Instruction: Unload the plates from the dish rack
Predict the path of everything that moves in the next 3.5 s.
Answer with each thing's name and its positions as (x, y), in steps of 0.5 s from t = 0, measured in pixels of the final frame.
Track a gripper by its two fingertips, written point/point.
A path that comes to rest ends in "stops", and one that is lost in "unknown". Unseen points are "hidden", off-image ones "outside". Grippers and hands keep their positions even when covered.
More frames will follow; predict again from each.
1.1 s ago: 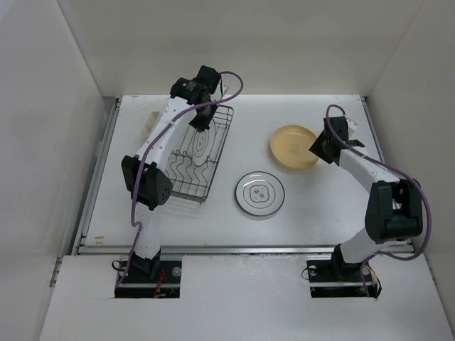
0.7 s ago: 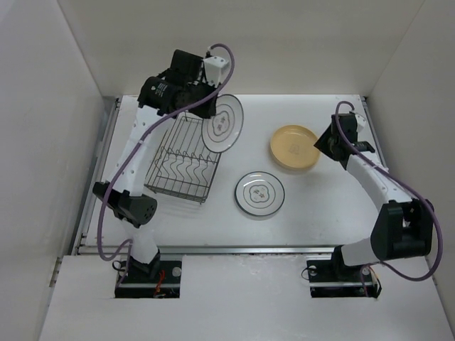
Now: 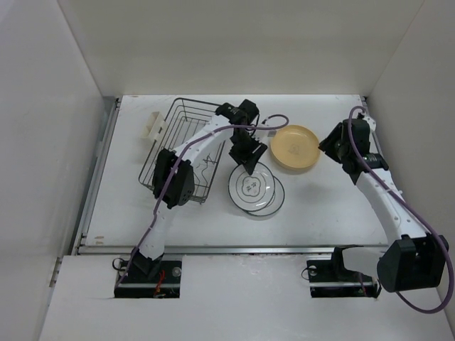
white plate with dark rim: (252, 187) (258, 193) stops
wire dish rack: (186, 149) (186, 149) (186, 149) (186, 149) (176, 142) (171, 138) stops
robot's left gripper: (244, 168)/(252, 174) (235, 149)/(253, 165) (128, 127)/(156, 128) (147, 164)/(150, 163) (140, 165)/(142, 164) (133, 156)/(142, 154) (102, 141)/(131, 136) (80, 171)/(111, 161)
robot's right gripper: (322, 143)/(330, 149) (322, 143)/(330, 149) (311, 144)/(320, 149) (306, 133)/(314, 137) (305, 133)/(313, 137) (308, 129)/(316, 134) (337, 111)/(356, 127) (382, 135)/(400, 160)

